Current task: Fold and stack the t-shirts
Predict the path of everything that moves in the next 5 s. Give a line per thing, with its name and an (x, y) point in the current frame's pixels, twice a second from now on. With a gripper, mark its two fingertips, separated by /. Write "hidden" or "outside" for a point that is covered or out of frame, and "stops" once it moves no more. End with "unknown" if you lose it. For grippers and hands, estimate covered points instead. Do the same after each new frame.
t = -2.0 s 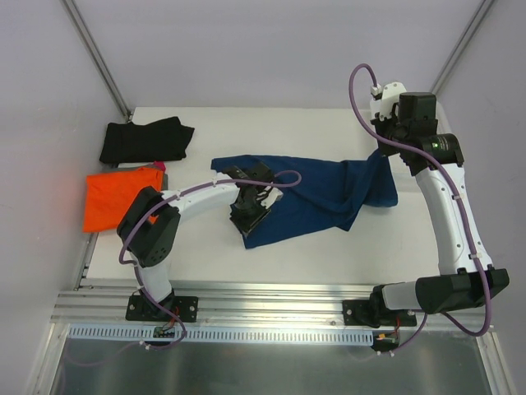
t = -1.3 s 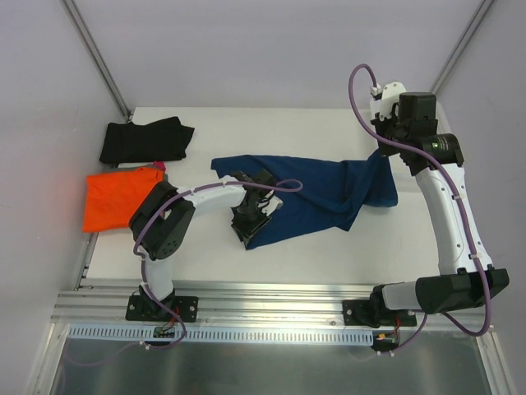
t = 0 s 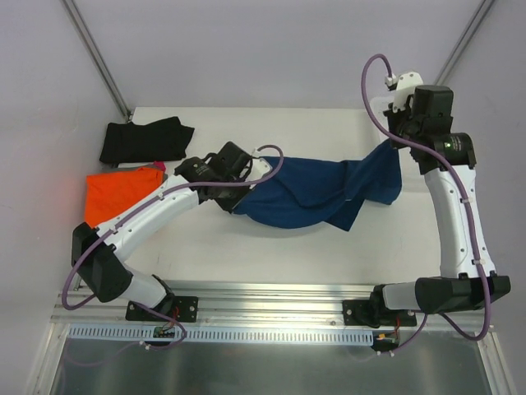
navy blue printed t-shirt: (321, 189) (335, 182) (338, 185) (333, 195) (325, 202) (325, 202) (325, 202) (325, 202) (324, 202) (315, 196) (303, 182)
robot's left gripper: (233, 204)/(234, 205) (219, 179)/(220, 180) (206, 120)/(211, 123) (215, 169)/(226, 182) (264, 188)/(269, 195) (261, 166)/(266, 171) (264, 188)/(268, 191) (264, 189)/(268, 193) (265, 193)/(266, 193) (253, 165)/(254, 165) (235, 130)/(235, 130)
robot's right gripper: (396, 131)/(396, 131) (429, 110)/(429, 110) (435, 110)/(435, 110) (425, 123)/(425, 123) (399, 166)/(399, 166) (397, 166)/(397, 166) (396, 160)/(396, 160) (396, 158)/(396, 158) (396, 158)/(396, 158) (398, 152)/(398, 152) (410, 139)/(410, 139)

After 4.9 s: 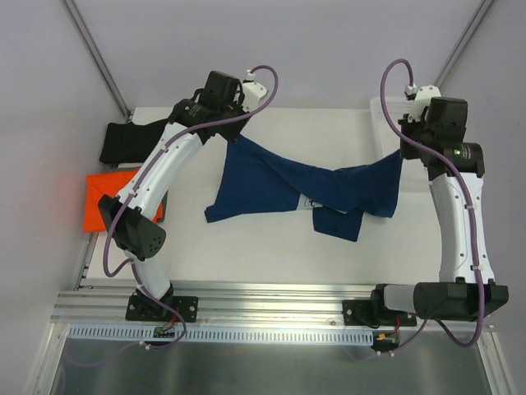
navy blue printed t-shirt: (302, 187) (307, 160) (335, 166) (329, 187) (306, 204) (289, 187) (278, 179) (275, 183) (275, 190) stops
robot's left gripper: (237, 131)/(237, 131) (208, 93)/(209, 94) (142, 77)/(143, 77) (158, 71)/(159, 72) (198, 122)/(199, 123) (207, 120)/(208, 121) (185, 106)/(186, 106) (186, 122)/(186, 122) (183, 135)/(184, 135) (184, 149)/(184, 150) (173, 148)/(191, 161)
robot's right gripper: (404, 145)/(404, 145) (464, 104)/(464, 104) outside outside (422, 86)/(422, 86) (381, 96)/(381, 96) (376, 88)/(376, 88) (363, 109)/(363, 109) (362, 128)/(362, 128) (353, 143)/(353, 143) (345, 154)/(357, 145)

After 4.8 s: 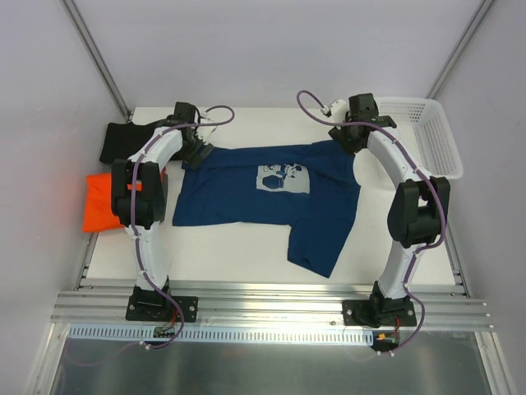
robot's left gripper: (176, 153)/(193, 167) (171, 123)/(192, 135) (206, 149)/(223, 156) (208, 151)/(224, 156) (209, 153)/(225, 157) (211, 156)/(226, 159) stops
robot's right gripper: (346, 152)/(356, 144) (337, 157)/(350, 148) (312, 158)/(324, 153) (311, 163)/(322, 160) (321, 155)/(332, 153) (320, 157)/(331, 158) (322, 162)/(327, 164) (319, 166)/(325, 168) (325, 166)/(325, 166) (303, 188)/(312, 190) (306, 179)/(315, 180)

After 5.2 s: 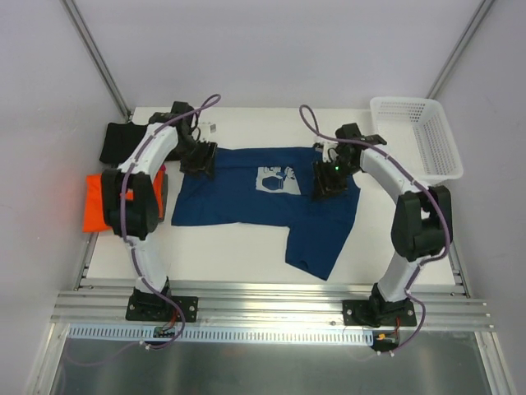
robot's left gripper: (202, 179)/(214, 180) (176, 206)/(188, 216) (173, 190)/(186, 200) (172, 188)/(185, 197) (172, 184)/(185, 194) (174, 182)/(187, 191) (174, 182)/(187, 191) (168, 210)/(177, 219) (164, 215)/(176, 225) (171, 214)/(182, 221) (179, 225)/(182, 226)
robot's right gripper: (312, 201)/(320, 200) (315, 257)/(317, 248) (330, 273)/(329, 263) (328, 283)/(326, 274) (326, 282)/(325, 276) (324, 282)/(323, 277) (323, 275)/(323, 275) (320, 241)/(320, 241) stops

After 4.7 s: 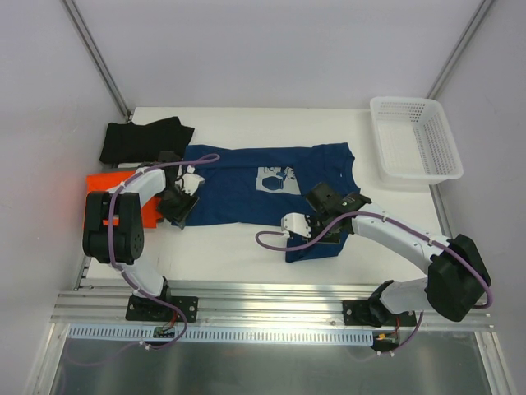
navy blue printed t-shirt: (275, 194) (275, 193) (274, 190) (271, 185) (269, 180) (269, 176) (271, 171) stops
robot's left gripper: (172, 220)/(183, 227) (180, 224)/(180, 224) (175, 210)/(176, 210) (171, 193)/(172, 193) (177, 182)/(177, 182) (178, 167)/(178, 167) (178, 171)/(178, 171) (180, 167)/(180, 167) (169, 169)/(190, 171) (182, 155)/(201, 157) (203, 181)/(218, 181)
robot's right gripper: (323, 239)/(323, 239) (325, 237)/(325, 237) (341, 215)/(341, 215) (348, 190)/(348, 190) (349, 167)/(349, 167) (343, 140)/(343, 140) (344, 125)/(344, 125) (347, 126)/(347, 126) (338, 150)/(348, 131) (346, 163)/(359, 146) (343, 189)/(354, 176)

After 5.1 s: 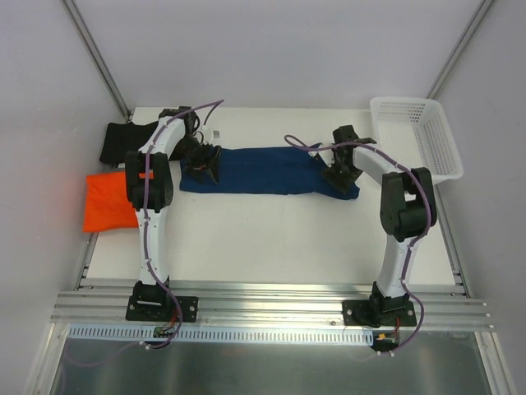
navy blue printed t-shirt: (270, 171) (272, 179) (276, 181) (278, 180) (278, 180) (278, 180) (277, 179) (277, 177) (274, 183) (272, 195) (275, 195)
robot's left gripper: (203, 182)/(218, 182) (199, 194)/(214, 193) (199, 216)/(215, 216) (199, 170)/(215, 175) (205, 172)/(220, 176) (199, 176)/(214, 180) (192, 179)/(207, 183) (192, 201)/(204, 205) (210, 227)/(210, 228) (222, 259)/(223, 260) (239, 262)/(240, 262)
robot's right gripper: (343, 192)/(353, 179) (347, 196)/(357, 183) (356, 182)/(367, 169) (350, 149)/(367, 139) (302, 156)/(317, 159) (306, 164)/(320, 170) (312, 164)/(325, 170) (309, 150)/(322, 156) (301, 144)/(314, 148) (292, 142)/(306, 146) (283, 141)/(296, 143)

